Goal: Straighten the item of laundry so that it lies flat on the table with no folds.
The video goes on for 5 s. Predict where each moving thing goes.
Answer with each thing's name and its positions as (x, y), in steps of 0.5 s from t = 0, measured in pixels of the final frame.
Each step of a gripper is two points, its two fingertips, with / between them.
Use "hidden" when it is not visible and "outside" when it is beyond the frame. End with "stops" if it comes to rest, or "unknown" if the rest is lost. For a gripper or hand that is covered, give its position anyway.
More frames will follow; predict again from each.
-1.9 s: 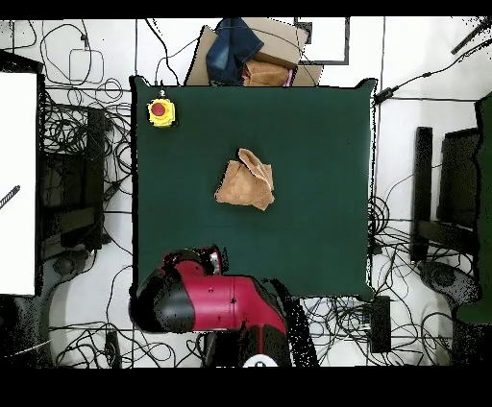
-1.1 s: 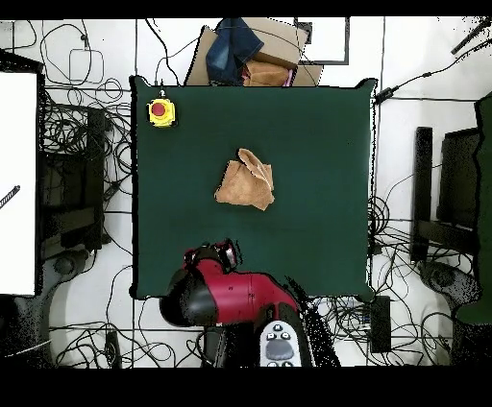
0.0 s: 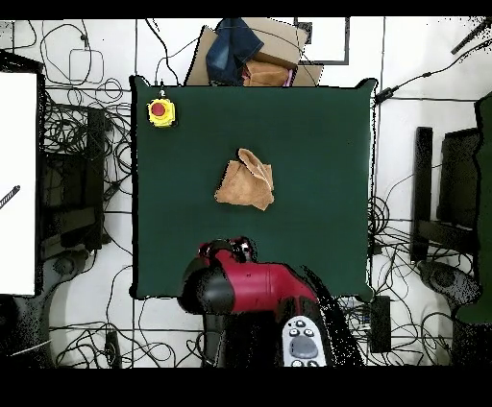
gripper: (227, 239)/(242, 236) (244, 202)/(259, 199) (251, 161)/(266, 159) (249, 152)/(264, 150) (243, 155)/(257, 152) (242, 162)/(256, 159) (247, 158)/(261, 156) (248, 155)/(261, 152) (247, 152)/(261, 149) (243, 150)/(257, 148) (242, 152)/(255, 150)

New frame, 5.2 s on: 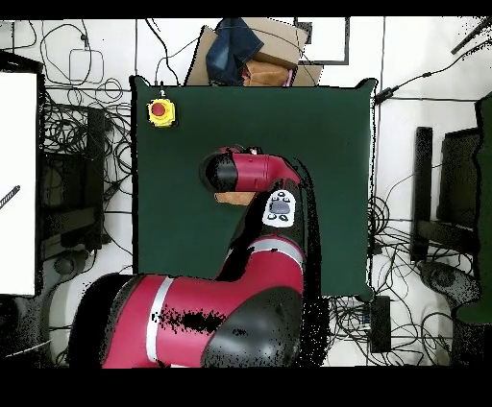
gripper: (241, 152)/(255, 151) (240, 152)/(253, 150) (228, 149)/(242, 147) (225, 146)/(239, 144) (228, 145)/(241, 143) (233, 146)/(247, 145) (240, 149)/(253, 148) (241, 151)/(254, 150) (241, 152)/(254, 152) (237, 148)/(250, 148) (241, 146)/(254, 146)

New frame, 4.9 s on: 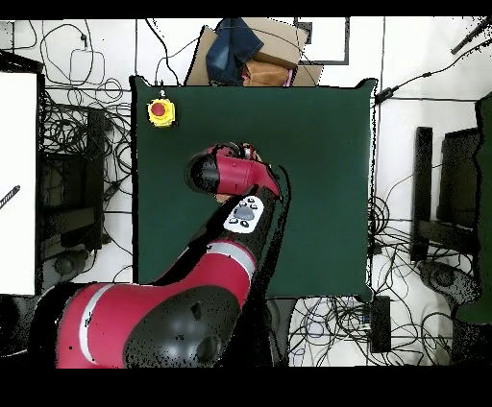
gripper: (240, 146)/(253, 146) (240, 143)/(253, 143) (241, 140)/(254, 140) (246, 160)/(258, 161) (246, 163)/(259, 164) (239, 152)/(251, 153) (235, 151)/(247, 151) (237, 152)/(250, 152) (242, 152)/(255, 153) (244, 156)/(257, 157) (245, 163)/(258, 164)

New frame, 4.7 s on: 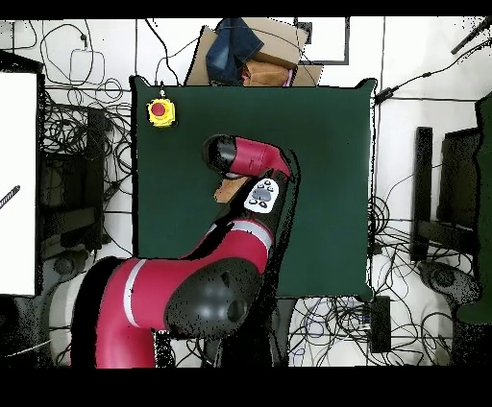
tan cloth towel: (245, 180) (245, 182) (245, 182) (245, 182) (244, 182) (244, 183) (245, 184) (247, 185) (244, 191) (238, 203) (220, 215)
gripper: (244, 158)/(257, 159) (246, 165)/(258, 166) (246, 164)/(258, 165) (244, 164)/(256, 166) (245, 163)/(245, 163) (245, 163)/(245, 163) (251, 168)/(251, 168) (251, 174)/(251, 174) (241, 191)/(241, 191) (224, 207)/(224, 207) (205, 221)/(205, 221)

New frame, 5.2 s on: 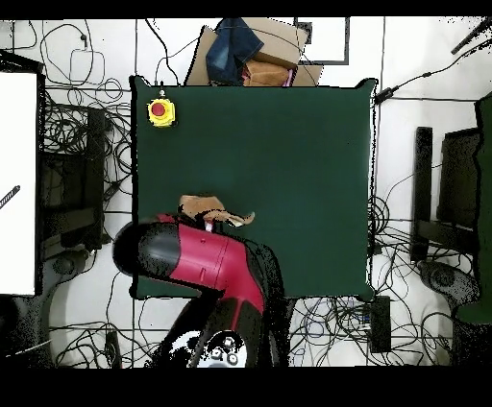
tan cloth towel: (210, 220) (201, 227) (214, 213) (228, 212) (227, 213) (233, 212) (240, 213) (243, 215) stops
gripper: (201, 222)/(201, 222) (185, 230)/(185, 230) (219, 213)/(219, 213) (225, 209)/(225, 209) (226, 214)/(226, 214) (238, 212)/(238, 212) (258, 212)/(258, 212) (263, 216)/(263, 216) (265, 217)/(265, 217) (266, 212)/(266, 212) (268, 208)/(268, 208)

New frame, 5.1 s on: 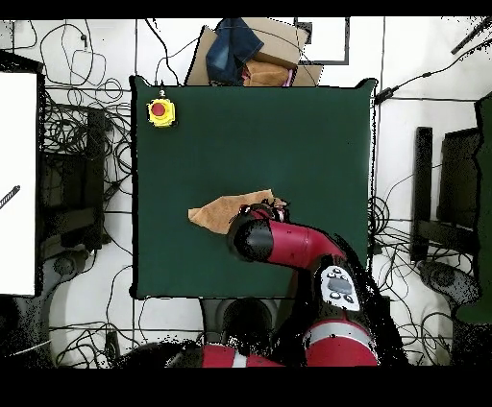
tan cloth towel: (245, 214) (245, 211) (245, 208) (245, 205) (243, 206) (244, 208) (252, 199) (254, 186) (251, 182) (247, 187) (247, 190)
gripper: (267, 207)/(267, 207) (268, 199)/(268, 199) (270, 193)/(270, 193) (265, 190)/(265, 190) (245, 208)/(245, 208) (254, 217)/(254, 217) (272, 197)/(272, 197) (268, 174)/(268, 174) (262, 170)/(262, 170) (240, 193)/(240, 193) (243, 212)/(243, 212)

